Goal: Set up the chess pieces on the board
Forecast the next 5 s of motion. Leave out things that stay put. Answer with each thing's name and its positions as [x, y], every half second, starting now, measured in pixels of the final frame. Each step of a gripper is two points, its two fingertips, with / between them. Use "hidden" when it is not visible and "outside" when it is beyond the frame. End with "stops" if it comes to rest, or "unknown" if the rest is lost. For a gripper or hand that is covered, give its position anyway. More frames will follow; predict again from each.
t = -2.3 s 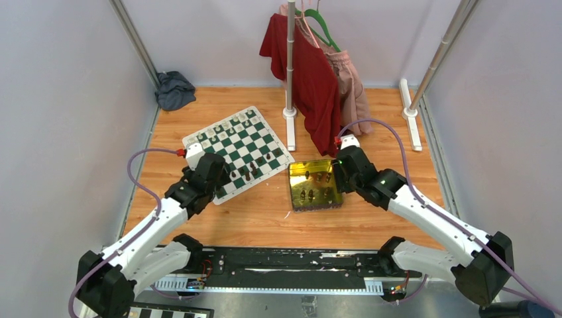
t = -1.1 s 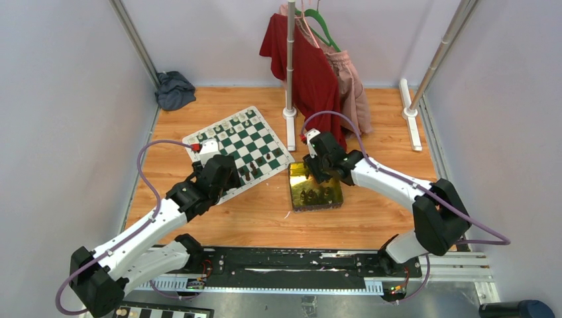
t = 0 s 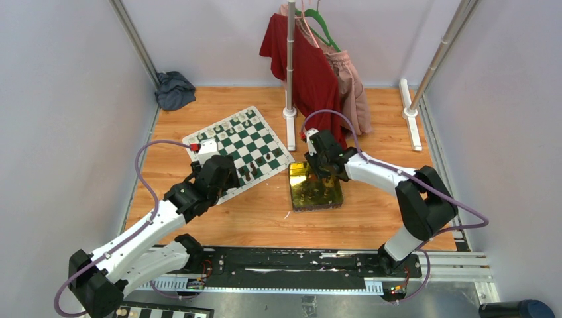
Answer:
robot's left gripper: [213, 177]/[234, 173] [213, 177]/[234, 173] [213, 177]/[234, 173] [213, 176]/[234, 171] [212, 176]/[233, 171] [212, 176]/[234, 171] [212, 176]/[234, 171] [212, 175]/[233, 171] [207, 176]/[233, 170] [202, 179]/[229, 173] [200, 182]/[226, 175]
robot's right gripper: [317, 173]/[322, 169] [318, 174]/[321, 172] [319, 173]/[320, 173] [319, 173]/[319, 172] [319, 172]/[320, 172] [319, 169]/[320, 168] [318, 168]/[318, 168] [316, 168]/[317, 168] [306, 158]/[306, 158] [284, 152]/[285, 151] [276, 158]/[277, 157]

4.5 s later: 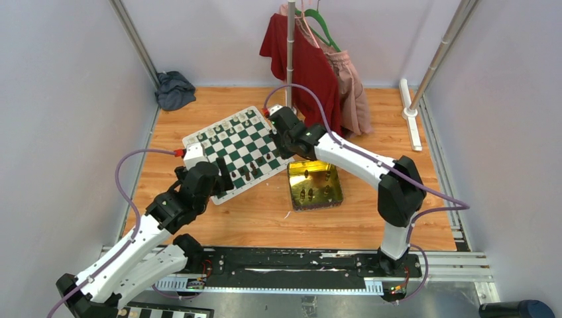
robot's right gripper: [282, 152]/[283, 151] [276, 158]/[277, 158] [272, 157]/[272, 156] [271, 159]/[271, 159] [271, 161]/[271, 161] [270, 163]/[273, 161] [272, 166]/[276, 162] [273, 163]/[279, 157] [282, 157]/[293, 150] [299, 168]/[311, 161] [304, 173]/[315, 168]

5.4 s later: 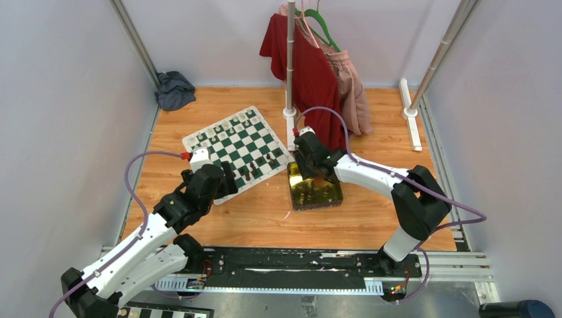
robot's left gripper: [207, 184]/[233, 178] [208, 182]/[234, 177] [209, 181]/[235, 176] [210, 180]/[237, 174] [211, 179]/[237, 174] [210, 178]/[236, 172] [208, 178]/[234, 172] [204, 177]/[230, 170] [195, 174]/[222, 166] [189, 170]/[216, 161] [184, 166]/[212, 159]
robot's right gripper: [304, 172]/[313, 169] [305, 172]/[312, 169] [306, 173]/[311, 171] [307, 172]/[310, 172] [308, 172]/[309, 172] [308, 171]/[309, 170] [307, 168]/[309, 168] [297, 163]/[298, 162] [274, 164]/[276, 163] [248, 170]/[250, 169] [233, 176]/[235, 174]

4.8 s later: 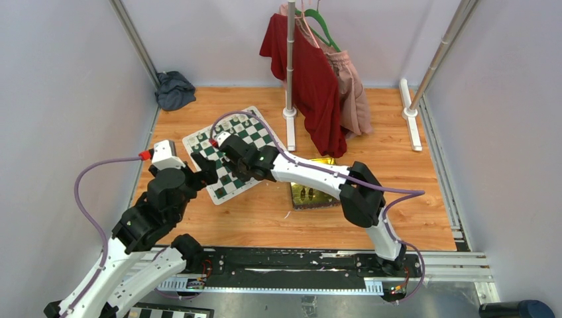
robot's left gripper: [187, 168]/[214, 160] [182, 163]/[209, 156] [177, 161]/[204, 154] [172, 160]/[199, 152] [171, 158]/[198, 150] [169, 156]/[196, 148] stops
robot's right gripper: [239, 174]/[241, 173] [228, 176]/[229, 175] [218, 176]/[220, 175] [215, 180]/[217, 179] [215, 182]/[216, 181] stops

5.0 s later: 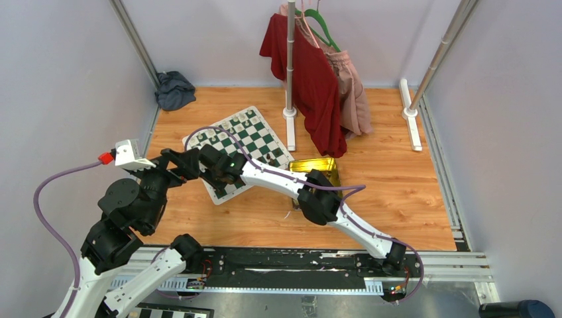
robot's left gripper: [170, 154]/[197, 147] [170, 154]/[197, 147] [170, 154]/[197, 147] [169, 154]/[196, 147] [168, 154]/[195, 147] [178, 152]/[205, 144] [197, 167]/[224, 159] [207, 185]/[228, 178] [204, 194]/[221, 184] stops
robot's right gripper: [215, 186]/[218, 182] [215, 186]/[217, 183] [214, 187]/[216, 184] [212, 187]/[214, 184] [209, 184]/[211, 181] [233, 167]/[235, 164] [286, 147]/[289, 146] [304, 147]/[308, 146] stops

